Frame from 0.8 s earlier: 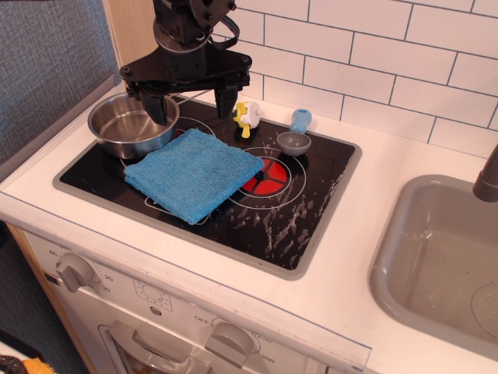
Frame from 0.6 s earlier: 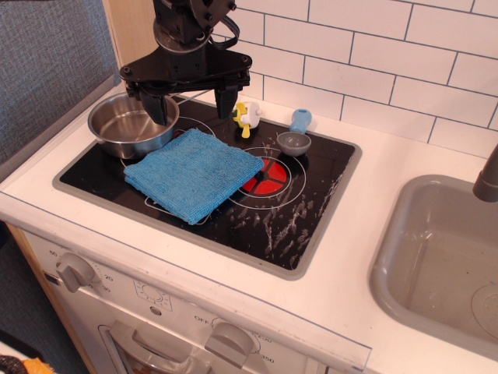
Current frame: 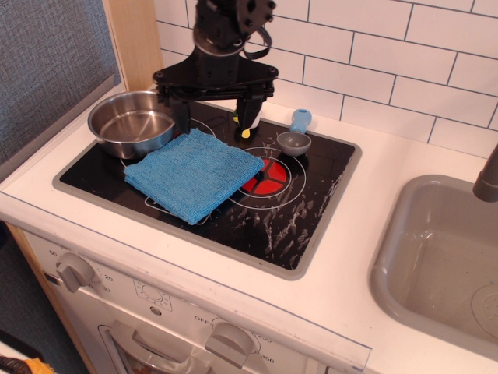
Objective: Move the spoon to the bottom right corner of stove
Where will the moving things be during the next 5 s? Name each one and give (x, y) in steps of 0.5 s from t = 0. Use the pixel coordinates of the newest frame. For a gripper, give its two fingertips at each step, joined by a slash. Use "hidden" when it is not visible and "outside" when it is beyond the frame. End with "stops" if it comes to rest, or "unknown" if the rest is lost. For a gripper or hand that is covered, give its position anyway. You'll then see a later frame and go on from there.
gray spoon with blue handle: (296, 135) (295, 135) (294, 134) (293, 133) (296, 122) (301, 110) (295, 142) (286, 185) (274, 219) (269, 237) (279, 240)
black robot gripper: (185, 132)/(244, 129) (236, 121)/(289, 120) (256, 127)/(296, 126) (276, 133)/(303, 132) (283, 123)/(308, 123) (287, 110)/(312, 109) (279, 140)/(306, 139) (269, 181)/(296, 180) (257, 211)/(286, 212) (255, 225)/(284, 227) (249, 218)/(307, 225)

